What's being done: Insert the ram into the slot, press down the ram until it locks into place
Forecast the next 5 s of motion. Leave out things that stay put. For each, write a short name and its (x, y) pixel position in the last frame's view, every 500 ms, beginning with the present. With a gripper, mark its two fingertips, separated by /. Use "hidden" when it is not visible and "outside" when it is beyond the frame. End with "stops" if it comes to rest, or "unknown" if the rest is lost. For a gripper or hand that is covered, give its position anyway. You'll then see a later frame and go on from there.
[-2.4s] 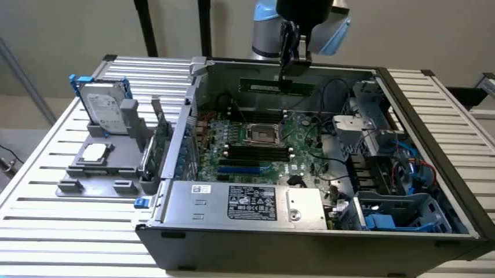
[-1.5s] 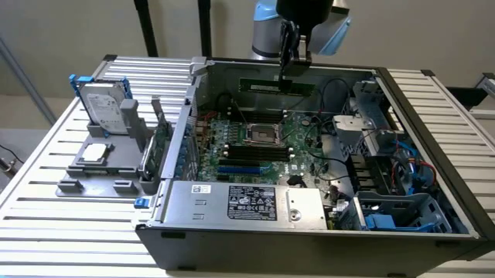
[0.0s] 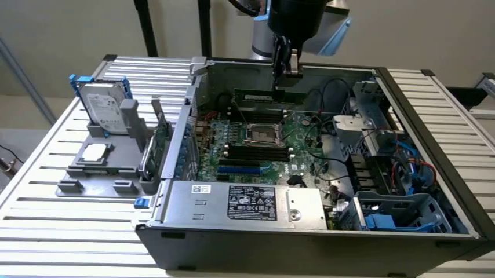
green RAM stick: (270, 97) (268, 100) (268, 104) (267, 107) (265, 111) (262, 115) (261, 119) (261, 122) (261, 126) (260, 131) (260, 135)
gripper: (279, 90)/(279, 91) (278, 94)/(278, 95) (277, 97)/(277, 98) (276, 101)/(276, 102) (275, 104)/(275, 105) (270, 107)/(271, 108) (269, 111)/(269, 112) (268, 114)/(268, 115) (268, 118)/(268, 119) (267, 123)/(267, 124) (267, 127)/(267, 128)

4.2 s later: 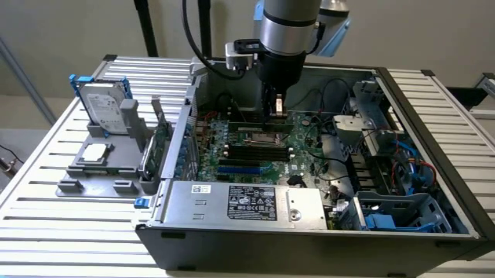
green RAM stick: (261, 128) (260, 133) (260, 137) (260, 141) (260, 144) (259, 147) stops
gripper: (268, 120)/(268, 121) (267, 125)/(267, 126) (267, 129)/(267, 130) (267, 132)/(267, 133) (266, 135)/(266, 136) (265, 137)/(266, 138) stops

